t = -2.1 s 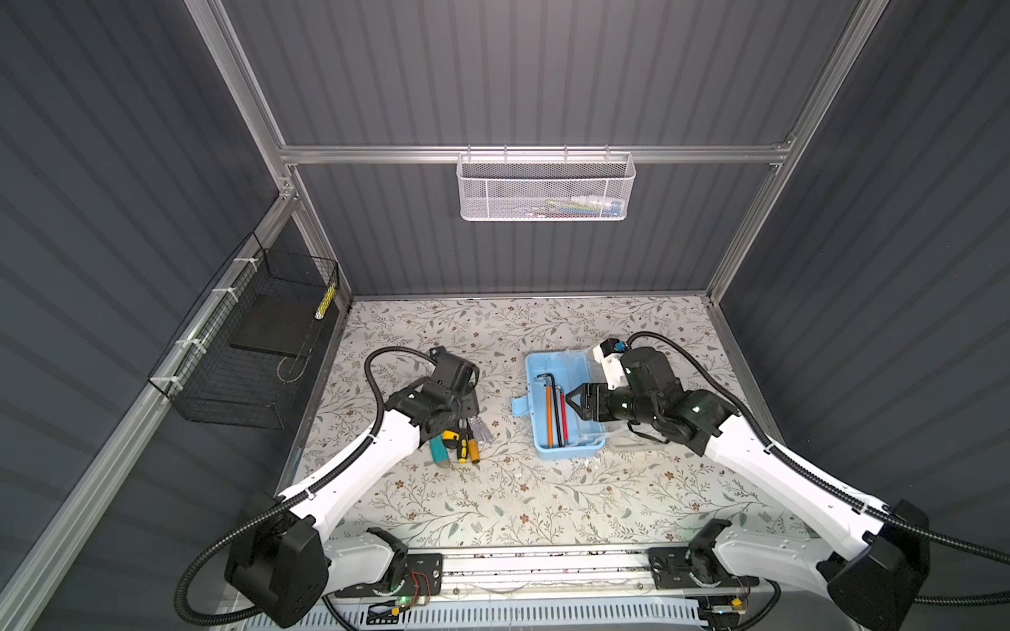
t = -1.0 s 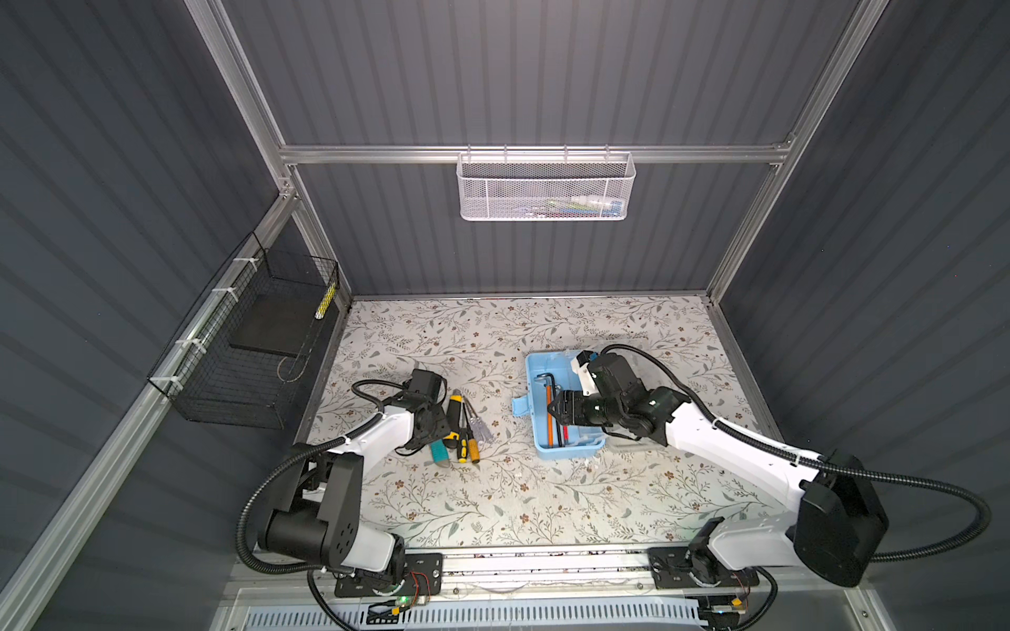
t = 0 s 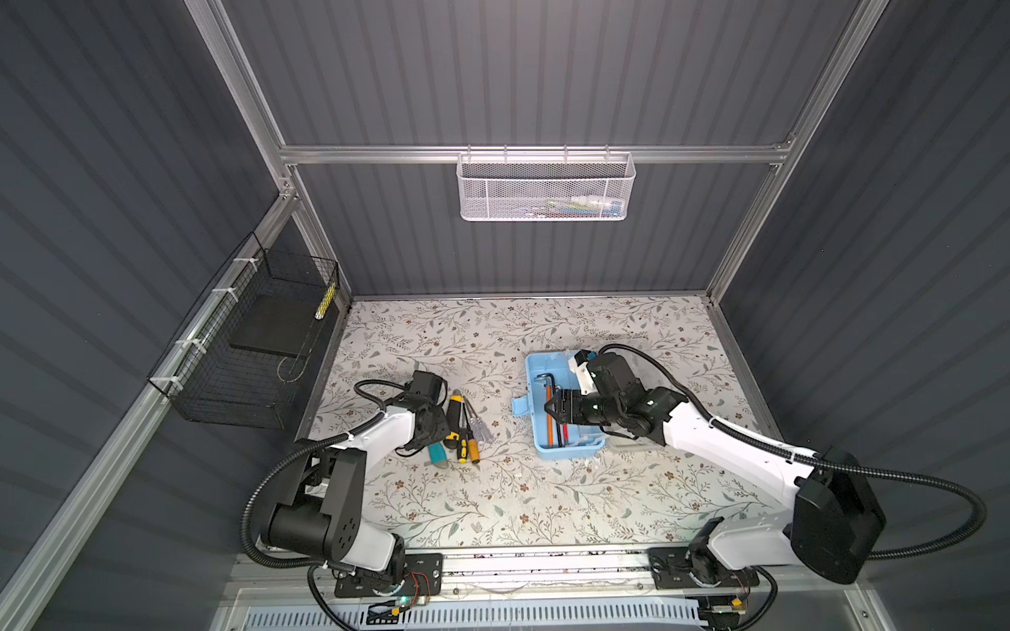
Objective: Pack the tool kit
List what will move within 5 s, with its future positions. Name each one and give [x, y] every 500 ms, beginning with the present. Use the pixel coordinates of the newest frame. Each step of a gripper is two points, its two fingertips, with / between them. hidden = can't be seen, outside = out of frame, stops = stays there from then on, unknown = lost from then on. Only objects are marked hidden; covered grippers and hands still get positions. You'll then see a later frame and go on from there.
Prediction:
teal utility knife: [434, 439] [436, 424] [520, 387] [580, 379] [601, 388] [604, 391] hidden hidden hidden hidden hidden
robot's left gripper: [428, 433]/[438, 429] [432, 420]/[441, 416] [513, 375]/[523, 373] [580, 373]/[589, 370] [595, 383]/[604, 380] [591, 382]/[608, 377] [518, 371]/[543, 370] [447, 406]/[471, 403] [443, 414]/[464, 411] stops
robot's right gripper: [545, 404]/[566, 405] [545, 403]/[566, 405] [577, 379]/[597, 382] [603, 383]/[624, 389] [608, 392]/[629, 398] [610, 393]/[631, 399] [592, 389]/[612, 393] [552, 407]/[573, 409] [544, 409]/[565, 411] stops

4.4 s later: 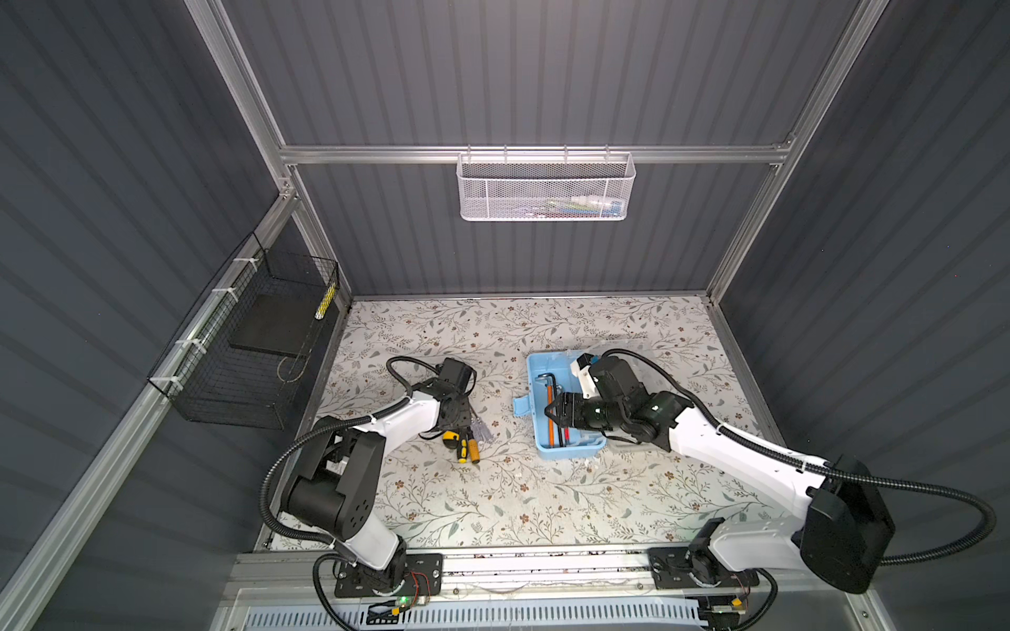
yellow and black utility knife: [453, 421] [453, 421] [453, 418] [481, 406] [532, 387] [576, 384] [590, 393] [592, 399] [592, 399] [592, 399] hidden
robot's left gripper: [444, 416]/[462, 413] [446, 417]/[461, 414] [445, 415]/[458, 413] [443, 400]/[456, 397] [523, 383]/[536, 381] [578, 383]/[590, 381] [586, 388]/[598, 386] [585, 388]/[603, 386] [549, 378]/[577, 379] [455, 408]/[480, 403] [437, 433]/[455, 427]
robot's right gripper: [545, 408]/[565, 410] [544, 410]/[565, 412] [545, 407]/[565, 409] [545, 403]/[566, 406] [590, 377]/[610, 382] [612, 388]/[633, 394] [613, 398]/[634, 404] [611, 401]/[632, 406] [599, 389]/[619, 392] [536, 395]/[555, 389] [499, 416]/[513, 409]

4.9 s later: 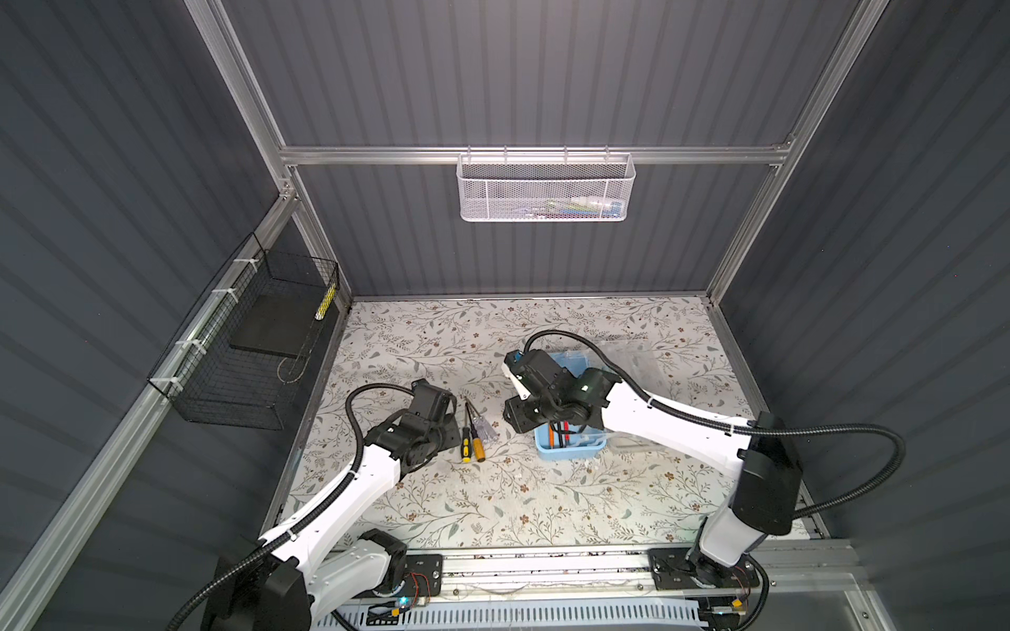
small clear-handled screwdriver: [483, 420] [483, 420] hidden hidden hidden hidden hidden hidden [621, 369] [624, 384] [627, 385]
robot's right gripper: [504, 412]/[518, 406] [487, 425]/[499, 419] [484, 424]/[492, 419] [484, 426]/[493, 422] [486, 427]/[493, 423] [487, 427]/[492, 424] [489, 426]/[494, 424] [526, 379]/[531, 377] [621, 378]/[627, 377] [622, 398]/[628, 397] [621, 394]/[636, 393]

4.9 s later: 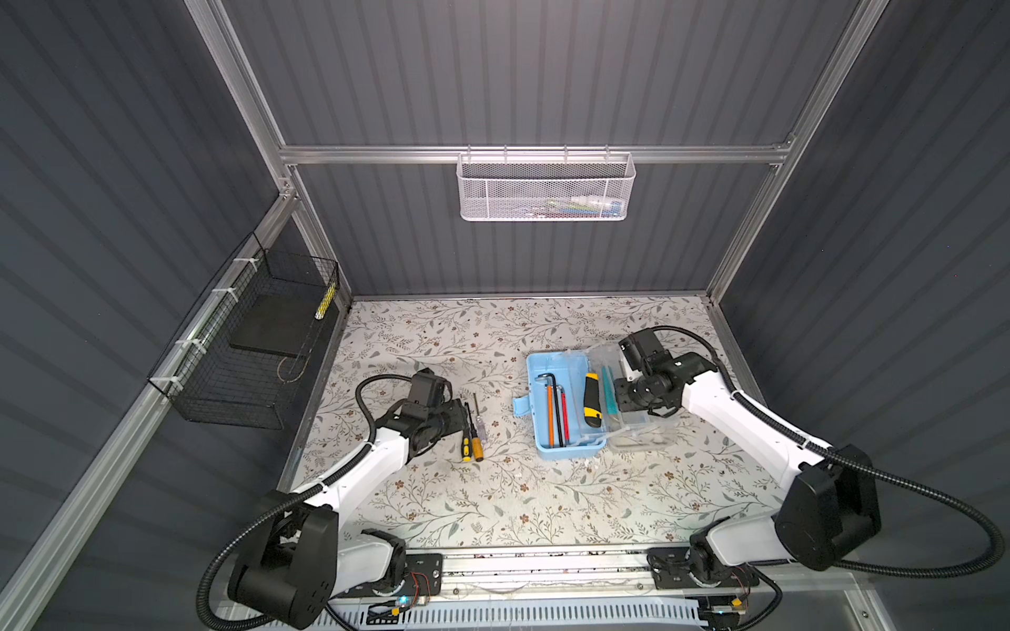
yellow and black screwdriver: [466, 432] [466, 432] [466, 432] [466, 432] [466, 432] [466, 432] [465, 430] [483, 402] [562, 372] [617, 370] [625, 381]
robot's left gripper: [445, 418]/[466, 410] [446, 418]/[466, 411] [449, 430]/[466, 424] [452, 437]/[470, 433] [455, 434]/[471, 430] [460, 430]/[469, 428] [462, 428]/[467, 426] [475, 394]/[480, 393] [563, 365]/[568, 364] [622, 371]/[626, 370] [625, 376]/[630, 375]
robot's right gripper: [619, 397]/[634, 395] [591, 365]/[604, 362] [530, 402]/[541, 398] [530, 409]/[541, 405] [537, 406]/[547, 402] [537, 405]/[548, 402] [534, 406]/[545, 402] [562, 382]/[573, 381] [614, 373]/[626, 374] [637, 384]/[649, 385] [641, 394]/[654, 396]

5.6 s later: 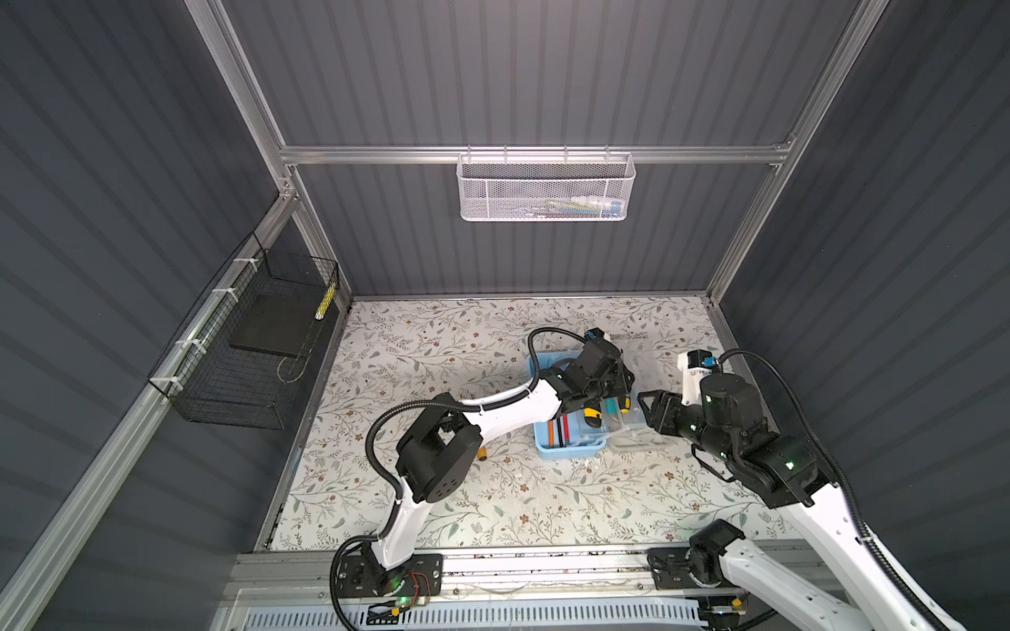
small clear-handled screwdriver: hidden hidden hidden [480, 416] hidden hidden hidden hidden hidden [644, 372] [646, 380]
robot's left gripper: [621, 378]/[634, 375] [598, 366]/[620, 366] [494, 405]/[517, 405] [439, 443]/[457, 435] [443, 444]/[458, 435] [446, 440]/[461, 432] [447, 440]/[461, 431] [447, 439]/[460, 432] [447, 431]/[466, 421] [455, 423]/[474, 415] [454, 422]/[473, 414]
robot's right gripper: [639, 396]/[659, 399] [631, 392]/[650, 394] [549, 395]/[569, 391] [491, 405]/[506, 400] [474, 420]/[483, 417] [477, 423]/[485, 419] [479, 424]/[485, 421] [481, 422]/[486, 420] [521, 384]/[526, 382] [644, 378]/[650, 378] [652, 393]/[658, 392]

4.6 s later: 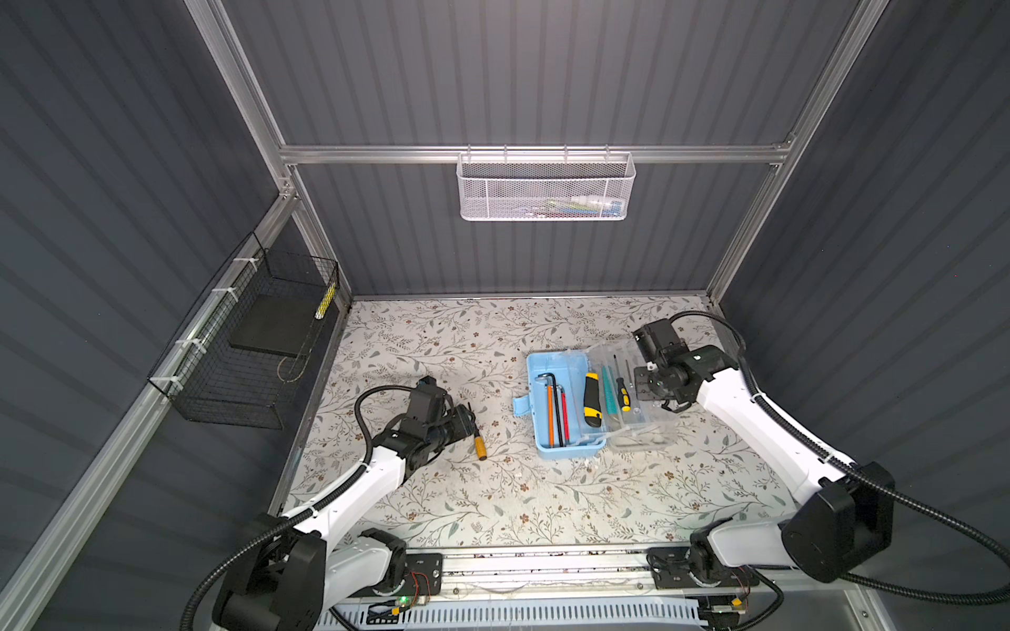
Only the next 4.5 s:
robot's left gripper: [455, 422]/[473, 415] [454, 422]/[473, 414] [455, 421]/[474, 414] [458, 413]/[478, 406] [457, 415]/[478, 409] [451, 428]/[472, 420] [431, 445]/[449, 431] [435, 439]/[451, 427] [435, 439]/[451, 427] [431, 420]/[449, 410]
robot's right gripper: [650, 383]/[656, 383] [652, 392]/[659, 392] [637, 378]/[654, 377] [558, 390]/[574, 385] [522, 411]/[540, 404] [486, 439]/[506, 427] [468, 440]/[485, 430] [471, 448]/[483, 440] [474, 446]/[480, 443] [493, 416]/[500, 412]

